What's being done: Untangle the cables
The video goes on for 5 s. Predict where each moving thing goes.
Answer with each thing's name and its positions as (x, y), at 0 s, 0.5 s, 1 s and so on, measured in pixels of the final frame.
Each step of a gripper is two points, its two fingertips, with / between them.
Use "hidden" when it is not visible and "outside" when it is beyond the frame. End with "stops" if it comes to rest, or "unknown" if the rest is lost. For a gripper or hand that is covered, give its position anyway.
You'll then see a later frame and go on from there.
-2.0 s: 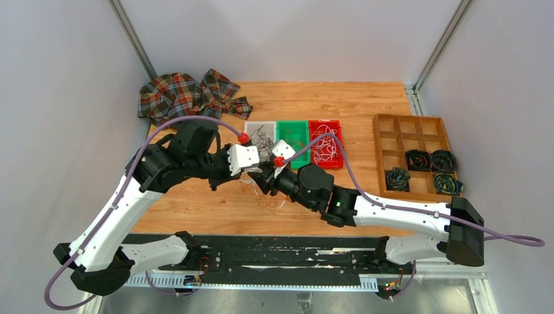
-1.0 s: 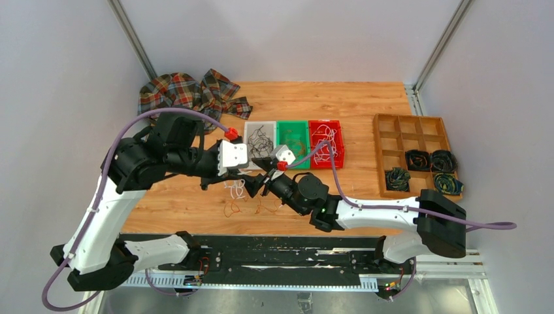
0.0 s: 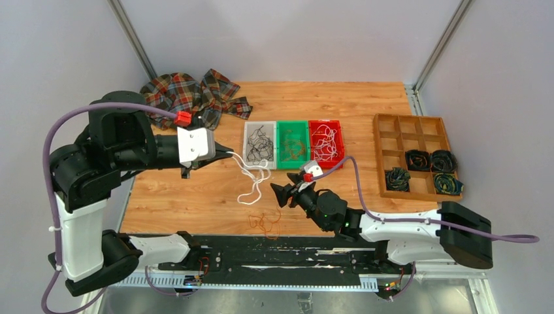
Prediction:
white cable: (252, 178) (248, 180) (240, 181) (268, 158) (308, 140) (322, 147) stops
loose orange cable: (267, 223) (268, 223) (269, 223) (269, 223) (269, 223) (269, 223) (269, 223) (269, 223) (269, 223) (272, 224) (271, 207)
robot's left gripper: (235, 153)/(235, 153) (236, 161)/(236, 161) (234, 163)/(234, 163) (227, 146)/(231, 179) (216, 139)/(226, 173) (210, 137)/(223, 171) (210, 140)/(223, 173) (230, 173)/(236, 200) (249, 205)/(248, 221) (254, 216)/(252, 222) (258, 196)/(257, 196)
robot's right gripper: (271, 183)/(286, 174) (260, 170)/(276, 151) (233, 191)/(242, 165) (248, 159)/(249, 158) (315, 119)/(315, 119) (336, 114)/(336, 114) (326, 119)/(340, 116) (304, 142)/(318, 138) (313, 172)/(323, 170) (316, 174)/(323, 173) (307, 176)/(317, 173)

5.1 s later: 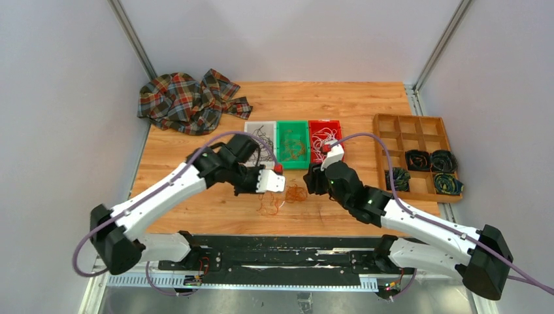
loose orange cable: (271, 205) (269, 186) (255, 155) (241, 125) (242, 125) (252, 136) (270, 173) (261, 204) (255, 202) (257, 188) (256, 169)
coiled orange cable: (295, 193) (294, 194) (291, 196) (288, 199) hidden hidden (277, 187) (276, 188) (275, 185) (278, 191) (283, 193)
robot's left gripper: (258, 190)/(258, 191) (248, 165)/(248, 165) (235, 118)/(235, 119) (214, 85)/(214, 85) (176, 40)/(176, 40) (228, 132)/(228, 133) (237, 157)/(244, 180) (253, 169)/(256, 197) (257, 169)/(264, 189) (255, 179)/(255, 179) (246, 146)/(246, 146)
robot's right gripper: (304, 176)/(316, 173) (286, 175)/(298, 167) (268, 185)/(279, 173) (259, 174)/(269, 164) (260, 175)/(264, 171) (269, 155)/(269, 155) (264, 170)/(265, 169) (260, 167)/(261, 166) (259, 155)/(260, 154) (260, 155)/(261, 155) (268, 168)/(270, 167)

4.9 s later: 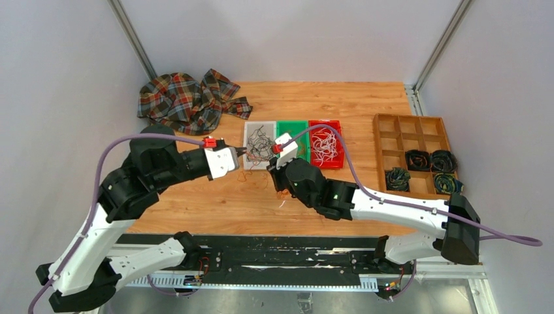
loose orange cable: (255, 171) (263, 149) (281, 141) (295, 139) (295, 143) stops
robot's left gripper: (247, 150)/(247, 150) (244, 126)/(244, 127) (260, 119)/(260, 119) (294, 102)/(294, 102) (292, 110)/(293, 111) (288, 128)/(288, 128) (301, 125)/(301, 125) (297, 129)/(297, 129) (295, 136)/(295, 136) (295, 130)/(300, 141) (266, 102)/(281, 123)
robot's right gripper: (267, 166)/(268, 166) (274, 184)/(276, 183) (289, 173)/(299, 169) (327, 161)/(338, 162) (338, 160)/(349, 162) (340, 160)/(350, 162) (343, 162)/(353, 164) (346, 163)/(356, 165) (347, 165)/(357, 167) (343, 162)/(357, 165) (319, 165)/(340, 163)

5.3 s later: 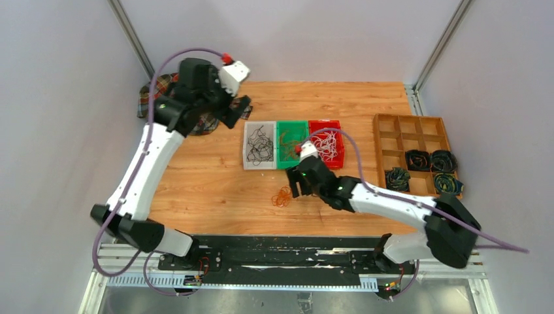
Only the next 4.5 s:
coiled orange cable: (283, 197) (280, 186) (279, 172) (289, 150) (292, 144) stops
robot's left gripper: (220, 95)/(242, 114) (193, 133)/(215, 151) (198, 139)/(217, 156) (195, 139)/(216, 158) (193, 139)/(215, 157) (186, 139)/(210, 154) (194, 169)/(217, 175) (200, 150)/(222, 157) (198, 152)/(220, 157) (196, 148)/(219, 152)
robot's right gripper: (291, 184)/(308, 176) (285, 193)/(286, 192) (285, 167)/(285, 166) (299, 138)/(299, 138) (293, 118)/(300, 115) (317, 122)/(337, 118) (388, 160)/(408, 169) (382, 160)/(403, 166) (373, 161)/(395, 165) (370, 159)/(393, 161)

